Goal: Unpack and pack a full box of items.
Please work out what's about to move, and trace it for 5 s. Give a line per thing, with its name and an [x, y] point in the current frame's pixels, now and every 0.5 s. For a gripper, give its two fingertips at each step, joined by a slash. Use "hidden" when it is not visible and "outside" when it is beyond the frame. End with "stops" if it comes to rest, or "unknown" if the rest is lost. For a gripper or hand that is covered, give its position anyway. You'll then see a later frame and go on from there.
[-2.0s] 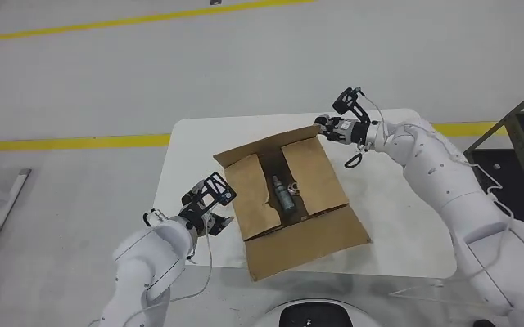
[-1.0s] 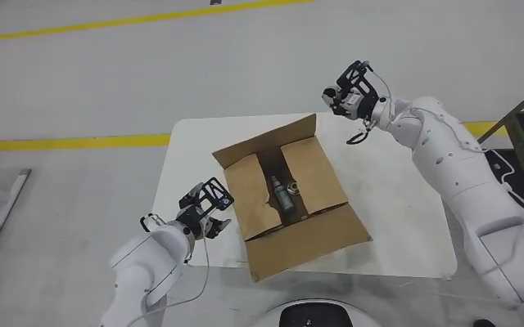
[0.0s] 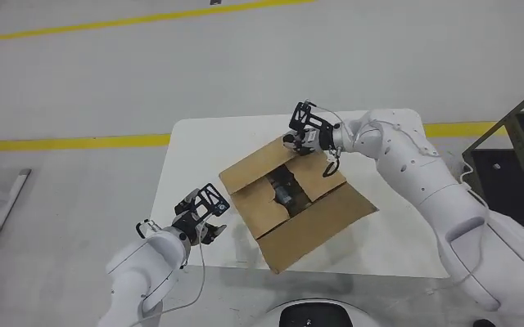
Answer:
brown cardboard box: [289, 193] [289, 193] [289, 193] [289, 193] [288, 191] [287, 189] [285, 187] [282, 185] stops
robot's left gripper: [190, 190]/[225, 231] [208, 191]/[239, 239] [229, 215]/[243, 268] [236, 219]/[246, 272] [267, 229]/[268, 281] [273, 231]/[276, 244] [258, 219]/[261, 224] [228, 189]/[255, 234] [217, 175]/[249, 215] [216, 168]/[246, 206] [208, 170]/[243, 207]
robot's right gripper: [284, 145]/[284, 145] [284, 139]/[284, 138] [291, 146]/[291, 146] [293, 150]/[293, 150] [295, 152]/[295, 152] [296, 154]/[297, 153] [297, 168]/[297, 168] [302, 143]/[302, 143] [340, 128]/[340, 127] [341, 140]/[342, 140] [340, 146]/[340, 145]

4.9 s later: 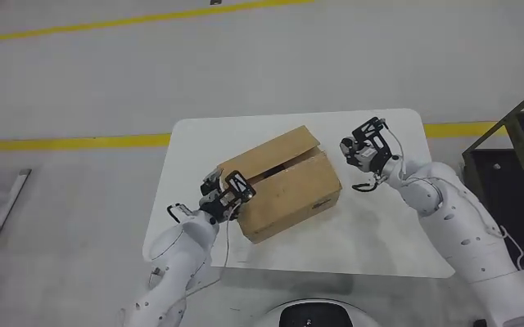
brown cardboard box: [280, 184] [280, 184] [280, 184] [279, 186] [284, 189] [298, 190] [305, 195] stops
clear packing tape strip: hidden [219, 203] [219, 203] [219, 200] [222, 194] [232, 193] [235, 204] stops
robot's left gripper: [214, 167]/[246, 205] [183, 202]/[222, 232] [213, 225]/[214, 226] [234, 227]/[234, 227] [243, 221]/[243, 221] [254, 218]/[259, 229] [225, 205]/[252, 245] [206, 206]/[241, 241] [209, 201]/[242, 236] [216, 194]/[249, 227] [227, 188]/[260, 219]
robot's right gripper: [339, 145]/[340, 145] [340, 149]/[340, 149] [334, 161]/[335, 160] [326, 177]/[327, 177] [324, 189]/[324, 189] [344, 199]/[344, 198] [375, 166]/[400, 152] [337, 118]/[337, 117] [291, 164]/[291, 163] [289, 168]/[289, 168] [291, 168]/[291, 168]

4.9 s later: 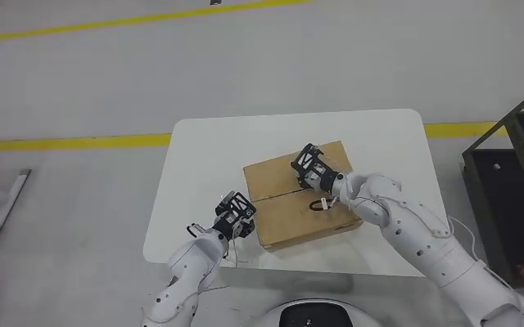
clear packing tape strip: [235, 204] [235, 204] [235, 204] [237, 198] [237, 196] [233, 187] [224, 184] [222, 177] [226, 172] [241, 168] [276, 173]
robot's left gripper: [227, 192]/[259, 224] [212, 182]/[251, 207] [205, 180]/[246, 203] [226, 183]/[246, 197] [232, 188]/[232, 188] [234, 183]/[235, 183] [207, 168]/[242, 191] [198, 156]/[238, 178] [207, 147]/[248, 172] [231, 142]/[267, 172] [279, 144]/[303, 180]
robot's right gripper: [291, 168]/[291, 167] [288, 171]/[288, 170] [288, 170]/[288, 170] [287, 169]/[287, 169] [286, 170]/[287, 169] [287, 170]/[287, 170] [285, 171]/[285, 171] [284, 170]/[285, 170] [286, 162]/[286, 161] [315, 155]/[315, 155] [353, 146]/[353, 146]

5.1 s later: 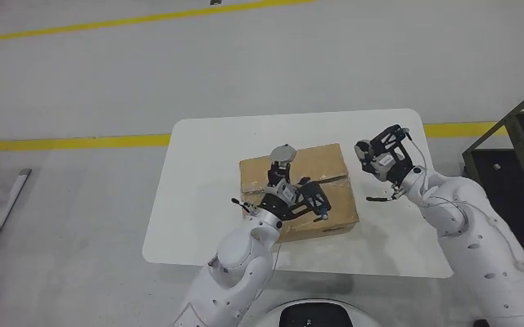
clear packing tape strip: [283, 174] [295, 182] [295, 184] stops
robot's left gripper: [284, 144]/[308, 181] [229, 152]/[271, 185] [200, 170]/[248, 198] [202, 173]/[249, 201] [207, 171]/[253, 202] [204, 172]/[251, 202] [206, 175]/[252, 205] [210, 173]/[256, 205] [186, 190]/[235, 213] [163, 200]/[215, 216] [163, 200]/[215, 216]
robot's right gripper: [354, 147]/[354, 147] [327, 148]/[327, 147] [287, 172]/[295, 156] [284, 178]/[284, 177] [313, 171]/[314, 171] [293, 159]/[293, 159] [298, 174]/[298, 174] [333, 170]/[333, 170] [294, 168]/[294, 168] [245, 190]/[245, 189] [253, 187]/[253, 187]

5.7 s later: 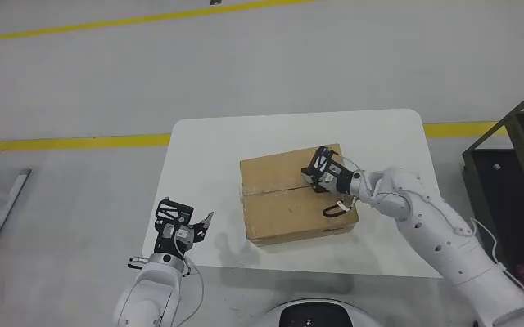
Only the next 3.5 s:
brown cardboard box: [298, 194] [298, 194] [280, 201] [275, 203] stops
clear packing tape strip: [295, 187] [295, 186] [279, 192] [275, 195] stops
robot's left gripper: [163, 200]/[215, 216] [163, 200]/[215, 216] [163, 200]/[215, 216] [170, 194]/[224, 213] [149, 167]/[215, 186] [160, 169]/[224, 190] stops
robot's right gripper: [301, 174]/[301, 174] [371, 150]/[371, 150] [335, 194]/[335, 194] [371, 142]/[372, 141] [406, 157]/[406, 157] [402, 178]/[426, 167] stops

